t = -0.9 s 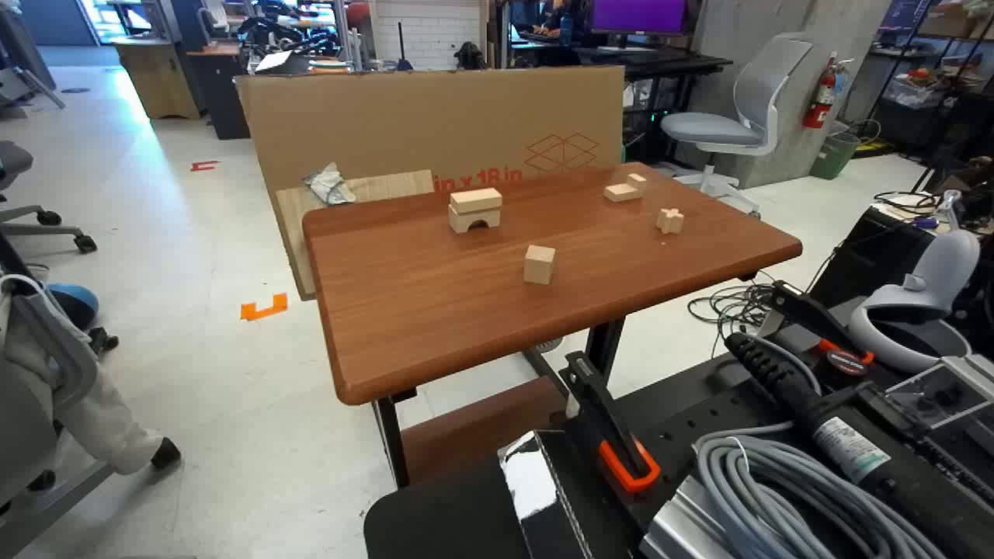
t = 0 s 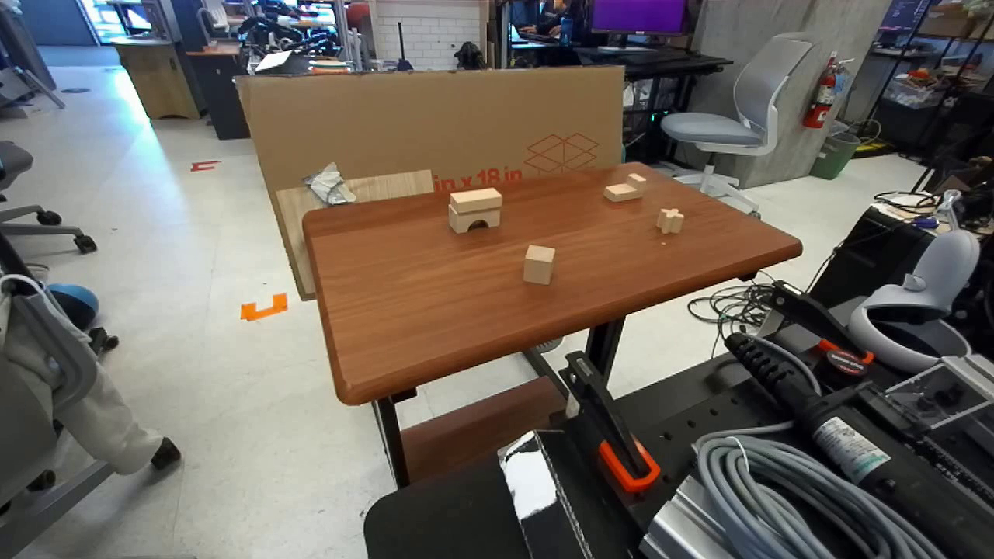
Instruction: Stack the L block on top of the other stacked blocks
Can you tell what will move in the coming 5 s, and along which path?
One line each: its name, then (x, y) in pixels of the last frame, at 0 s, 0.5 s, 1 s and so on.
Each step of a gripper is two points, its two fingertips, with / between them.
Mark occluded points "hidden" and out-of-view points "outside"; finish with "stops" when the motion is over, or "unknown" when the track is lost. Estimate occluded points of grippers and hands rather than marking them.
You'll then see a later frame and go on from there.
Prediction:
gripper: outside outside outside outside (706, 38)/(647, 41) (706, 91)/(653, 96) (682, 142)/(634, 147) (656, 160)/(612, 166) (647, 176)/(605, 182) (636, 183)/(610, 187) (634, 165)/(626, 165)

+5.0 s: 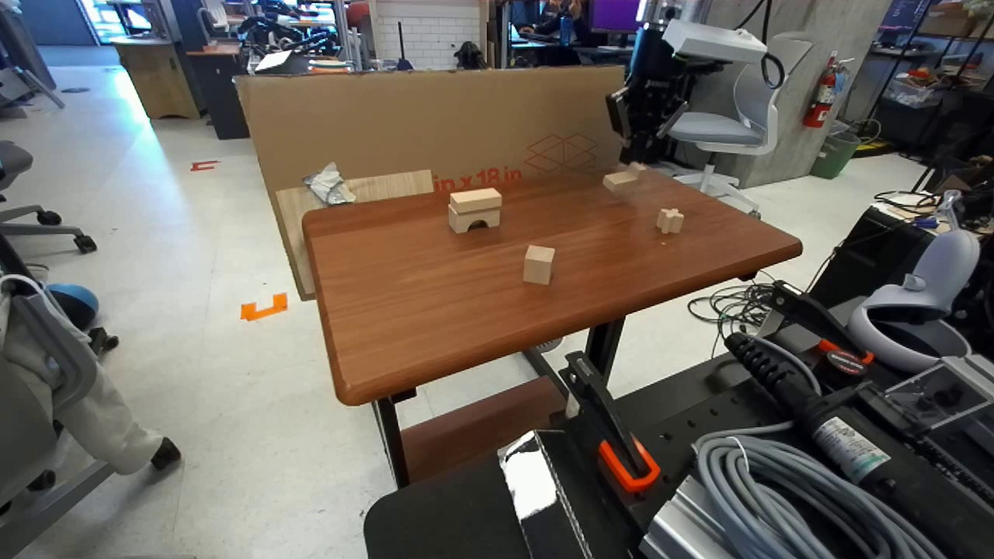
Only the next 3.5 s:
wooden L-shaped block: (624, 179) (555, 150) (486, 122) (479, 143) (490, 160) (490, 169) (485, 178) (479, 186)
gripper: (634, 165)/(626, 165) (609, 117)/(599, 115) (506, 101)/(494, 99) (492, 129)/(478, 128) (510, 141)/(498, 141) (503, 154)/(491, 155) (493, 166)/(481, 166) (499, 166)/(471, 168)

